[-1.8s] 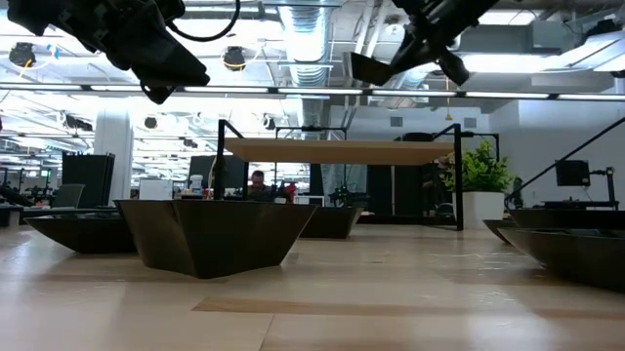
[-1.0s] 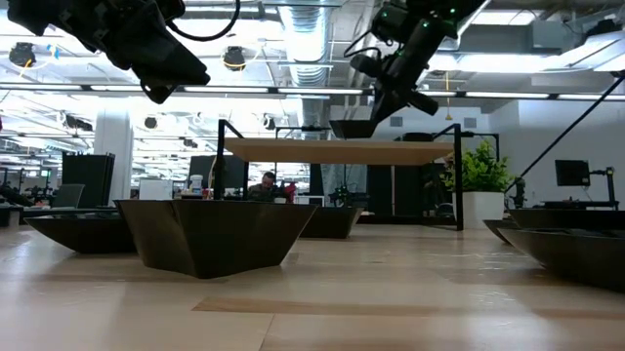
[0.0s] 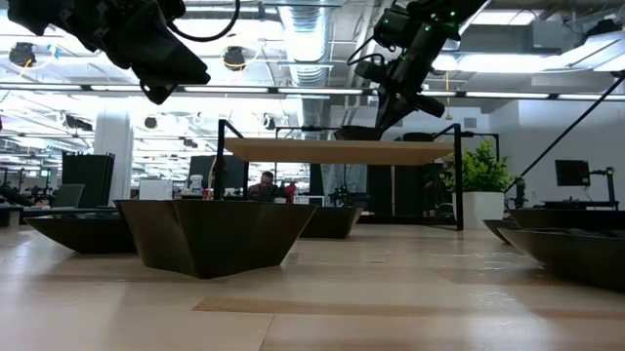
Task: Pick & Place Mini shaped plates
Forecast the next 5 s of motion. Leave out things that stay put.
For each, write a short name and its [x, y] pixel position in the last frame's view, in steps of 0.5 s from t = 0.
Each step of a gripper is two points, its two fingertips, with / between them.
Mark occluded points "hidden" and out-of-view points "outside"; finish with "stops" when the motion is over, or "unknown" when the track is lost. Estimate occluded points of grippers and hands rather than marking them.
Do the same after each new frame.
robot's left gripper: [207, 79]/[204, 71] [208, 81]/[205, 73] [217, 119]/[214, 114] [234, 169]/[230, 163] [229, 190]/[224, 185] [228, 194]/[220, 191] [230, 211]/[222, 212] [232, 209]/[226, 209] [231, 205]/[230, 205] [242, 151]/[241, 151] [233, 194]/[225, 194]
robot's right gripper: [375, 130]/[379, 132] [376, 85]/[379, 87] outside outside outside outside outside outside outside outside outside

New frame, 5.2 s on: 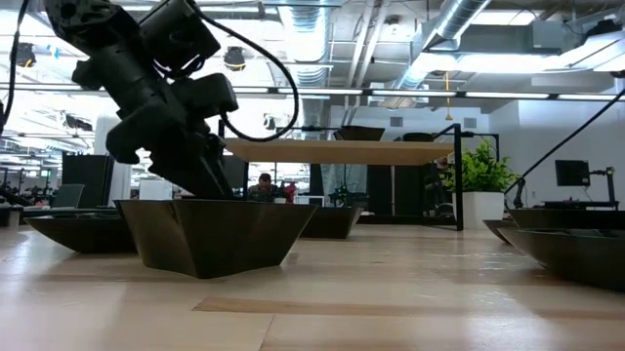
black mini faceted plate: hidden hidden hidden [233, 173] [241, 97] [237, 108] [233, 110] [230, 111] [228, 112] [228, 114] [230, 116]
robot's left gripper: [232, 202]/[224, 204] [229, 210]/[224, 212] [229, 209]/[229, 209] [240, 157]/[240, 157] [227, 76]/[226, 77] [217, 99]/[217, 99] [209, 99]/[209, 100] stops
robot's right gripper: outside outside outside outside [382, 7]/[386, 12] [294, 60]/[302, 68] [256, 63]/[272, 82] [249, 102]/[266, 118] [250, 108]/[266, 121] [256, 114]/[261, 117] [258, 115]/[258, 115]

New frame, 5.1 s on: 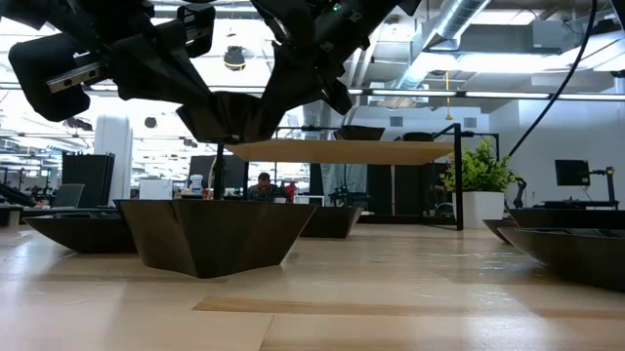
black mini faceted plate: [230, 117] [232, 121] [239, 130] [262, 133] [295, 83] [353, 79] [353, 124] [356, 132] [356, 132] hidden hidden
robot's left gripper: [209, 99]/[208, 100] [214, 101]/[207, 105] [218, 100]/[205, 108] [223, 99]/[211, 107] [220, 43]/[214, 46] [214, 20]/[211, 15] [215, 16]/[212, 11] [215, 16]/[212, 11] [219, 25]/[216, 20] [230, 50]/[227, 43] [228, 51]/[224, 42]
robot's right gripper: [258, 115]/[258, 115] [258, 115]/[258, 115] [260, 114]/[260, 114] [281, 112]/[281, 112] [315, 70]/[315, 70] [369, 71]/[369, 71] [363, 116]/[363, 116] [365, 116]/[370, 119] [352, 46]/[355, 52] [330, 137]/[334, 140] [327, 182]/[331, 183]

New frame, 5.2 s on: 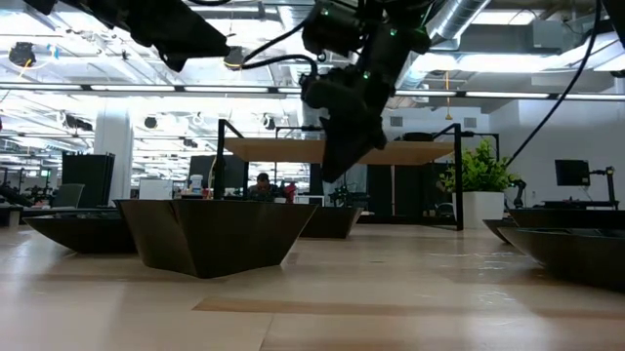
black mini angular plate: [325, 222] [325, 222] [325, 222] [325, 222] [325, 222] [324, 222] [320, 222] [321, 172] [345, 75] [352, 90] [354, 119]
robot's right gripper: [322, 181]/[325, 182] [330, 205]/[332, 205] [332, 205]/[334, 205] [342, 204]/[342, 206] [328, 210]/[330, 207] [329, 221]/[331, 218] [329, 219]/[330, 218] [328, 170]/[328, 170] [358, 48]/[358, 48] [364, 91]/[364, 91] [364, 108]/[364, 108]

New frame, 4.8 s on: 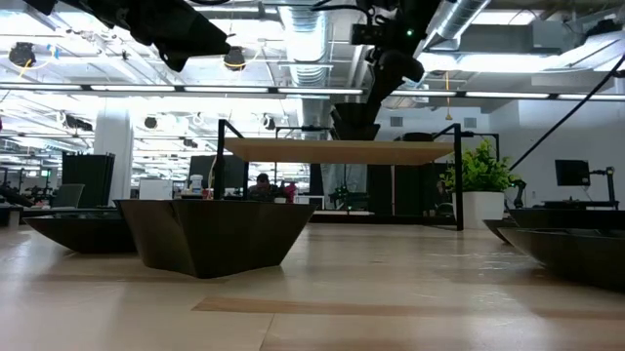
black mini angular plate: [353, 116] [355, 124] [356, 131] stops
black mini polygonal plate: [215, 237] [215, 237] [215, 237] [215, 237] [215, 237] [215, 237] [215, 237] [215, 237] [222, 236] [222, 234] [258, 98]
robot's left gripper: [228, 48]/[224, 40] [228, 49]/[224, 40] [184, 70]/[172, 57] [148, 61]/[114, 44] [240, 72]/[189, 48] [219, 124]/[148, 107] [192, 187]/[115, 191] [197, 205]/[142, 214] [184, 208]/[158, 212] [167, 207]/[165, 207] [222, 60]/[222, 60]
robot's right gripper: [365, 109]/[365, 109] [365, 111]/[364, 110] [371, 65]/[371, 65] [430, 10]/[429, 14] outside outside outside outside outside outside outside

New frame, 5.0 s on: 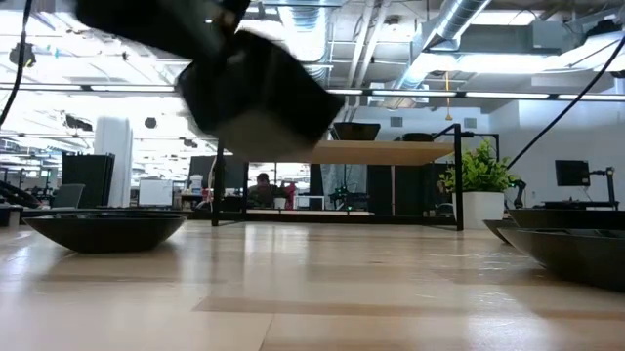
black mini polygonal plate: [258, 98] [291, 84] [319, 72] [319, 71] [320, 71] [320, 71] [319, 71] [320, 72] [323, 74] [335, 80] [359, 89]
robot's left gripper: [222, 60]/[222, 60] [288, 25]/[288, 25] [303, 58]/[303, 58] [305, 60]/[305, 60] [306, 62]/[306, 62] [307, 61]/[307, 61] [307, 62]/[306, 62] [307, 61]/[307, 61] [309, 58]/[307, 61] [303, 44]/[300, 52] [268, 17]/[269, 15]
robot's right gripper: outside outside outside [379, 33]/[384, 36] [371, 44]/[379, 54] [337, 59]/[348, 70] [330, 67]/[338, 74] [333, 69]/[333, 70] [333, 69]/[333, 69] [345, 64]/[345, 64] [372, 83]/[372, 83]

